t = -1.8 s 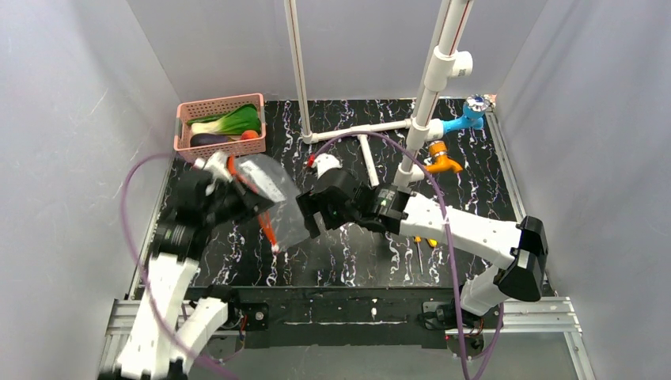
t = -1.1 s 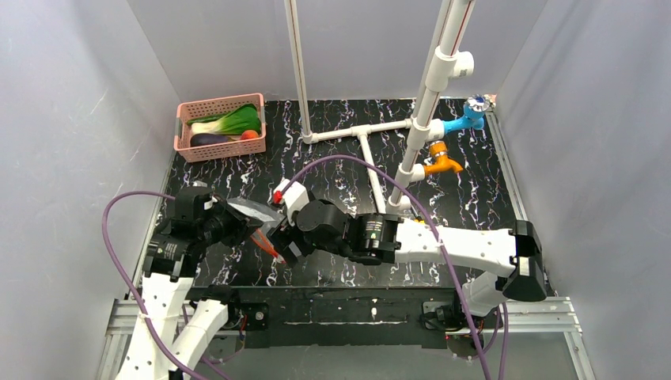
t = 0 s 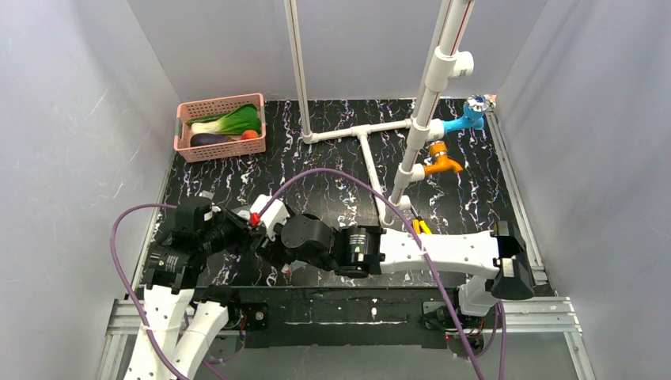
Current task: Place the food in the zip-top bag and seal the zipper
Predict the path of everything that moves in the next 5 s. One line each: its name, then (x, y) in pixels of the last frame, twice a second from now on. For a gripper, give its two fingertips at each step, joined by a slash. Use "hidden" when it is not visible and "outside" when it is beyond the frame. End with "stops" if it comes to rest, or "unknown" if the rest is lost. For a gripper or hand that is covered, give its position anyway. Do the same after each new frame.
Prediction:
clear zip-top bag with orange zipper: (267, 236) (272, 230) (277, 223) (280, 226) (279, 227) (275, 217) (271, 223) (269, 228) (271, 232) (275, 235) (278, 239)
robot's left gripper: (270, 231)/(270, 231) (270, 229)/(270, 229) (270, 229)/(270, 229) (264, 235)/(269, 226) (242, 244)/(260, 226) (255, 245)/(273, 225) (270, 235)/(272, 233) (269, 235)/(269, 235) (267, 240)/(267, 240) (265, 244)/(265, 244) (264, 258)/(277, 249)
robot's right gripper: (259, 249)/(274, 226) (263, 242)/(278, 223) (267, 240)/(279, 225) (270, 236)/(270, 236) (288, 222)/(288, 222) (289, 225)/(289, 225) (287, 228)/(287, 228) (272, 225)/(280, 218) (265, 228)/(278, 213) (268, 229)/(273, 220) (286, 209)/(286, 209)

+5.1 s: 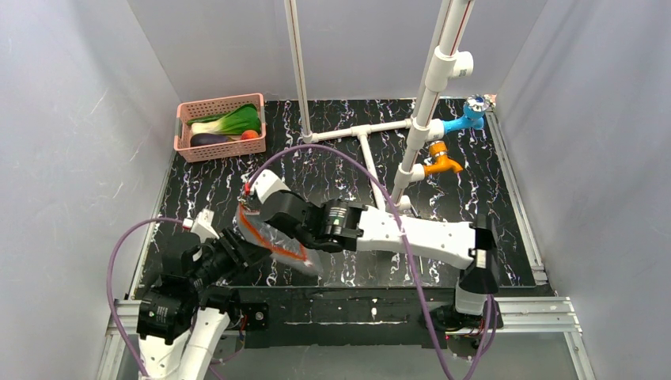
clear zip-top bag with orange zipper: (279, 239) (303, 222) (321, 210) (325, 208) stops
pink plastic basket: (221, 128) (221, 128) (221, 128) (221, 128) (221, 126) (221, 124) (221, 124) (221, 149) (220, 166) stops
green and white bok choy: (229, 121) (229, 121) (229, 121) (229, 120) (229, 119) (229, 117) (230, 116) (230, 141) (229, 157) (229, 157) hidden
purple eggplant: (213, 139) (213, 139) (213, 139) (213, 139) hidden hidden hidden hidden (213, 180) stops
red tomato: (250, 135) (250, 135) (250, 135) (249, 135) (249, 133) (248, 132) (248, 131) (249, 155) (249, 170) stops
robot's left gripper: (265, 255)/(270, 251) (245, 254)/(266, 243) (227, 230)/(257, 219) (217, 178)/(244, 163) (225, 150)/(242, 136) (224, 132)/(241, 121) (213, 116)/(231, 103) (217, 135)/(236, 124) (221, 174)/(241, 164) (228, 166)/(247, 157) (244, 170)/(264, 165)
robot's right gripper: (285, 212)/(285, 212) (311, 203)/(311, 203) (326, 192)/(326, 192) (329, 189)/(329, 189) (335, 188)/(335, 188) (333, 191)/(333, 191) stops

